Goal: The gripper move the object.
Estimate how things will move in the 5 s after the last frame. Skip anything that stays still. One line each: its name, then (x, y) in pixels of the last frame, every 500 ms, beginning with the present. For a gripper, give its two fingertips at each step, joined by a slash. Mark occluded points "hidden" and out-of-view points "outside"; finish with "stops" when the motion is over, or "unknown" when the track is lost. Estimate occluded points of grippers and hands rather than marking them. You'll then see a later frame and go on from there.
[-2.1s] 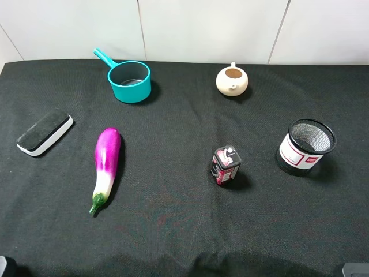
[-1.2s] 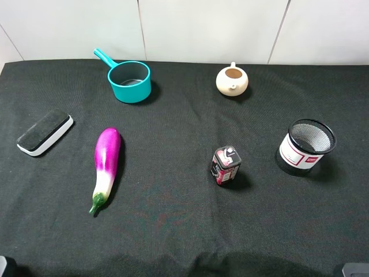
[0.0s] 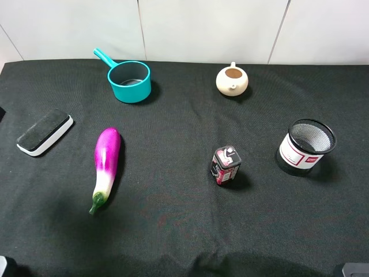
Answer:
black and white board eraser: (45, 133) (45, 133) (45, 133) (45, 133) (45, 133) (45, 133) (45, 133) (45, 133) (45, 132) (44, 130) (38, 123)
black robot gripper: (3, 116)/(0, 113) (21, 129)/(18, 127) (27, 125)/(23, 122) (34, 126)/(30, 123) (39, 129)/(34, 125) (47, 134)/(37, 126) (55, 138)/(40, 127) (59, 140)/(43, 127) (58, 139)/(44, 128) (57, 137)/(43, 126) (52, 130)/(37, 119)

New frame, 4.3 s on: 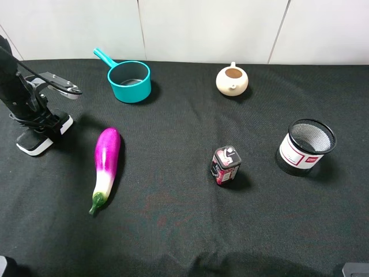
black and white board eraser: (45, 132) (41, 127) (31, 117) (32, 108) (41, 87) (65, 70) (93, 69) (122, 78) (145, 83) (165, 87) (176, 91)
black robot gripper: (58, 139)/(44, 128) (55, 133)/(40, 122) (48, 126)/(31, 113) (51, 117)/(31, 103) (61, 98)/(40, 83) (85, 83)/(63, 68) (111, 81)/(91, 66) (139, 92)/(118, 77) (161, 98)/(140, 82) (180, 103)/(160, 86) (191, 108)/(171, 91)

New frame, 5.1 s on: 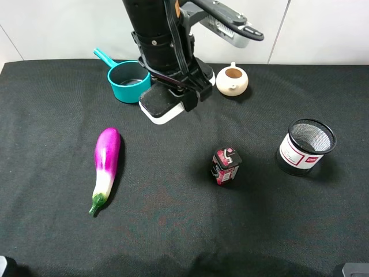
black and white board eraser: (178, 92) (197, 111) (205, 114) (207, 123) (204, 133) (203, 138) (203, 138) (204, 143) stops
black robot gripper: (193, 109)/(172, 92) (211, 126)/(192, 110) (218, 129)/(200, 112) (218, 136)/(202, 121) (216, 145)/(200, 130) (214, 149)/(198, 134) (214, 150)/(198, 135) (215, 151)/(197, 133) (217, 153)/(195, 131) (218, 153)/(194, 130) (218, 147)/(193, 124)

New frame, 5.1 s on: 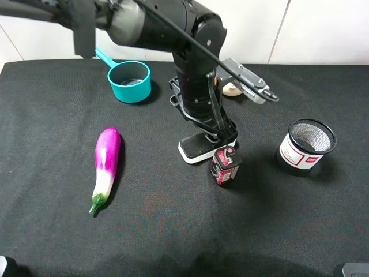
black robot gripper: (217, 145)/(193, 122) (216, 131)/(189, 106) (208, 112)/(176, 82) (199, 91)/(160, 57) (188, 70)/(141, 32) (157, 37)/(150, 32) (136, 10)/(129, 6) outside outside outside outside

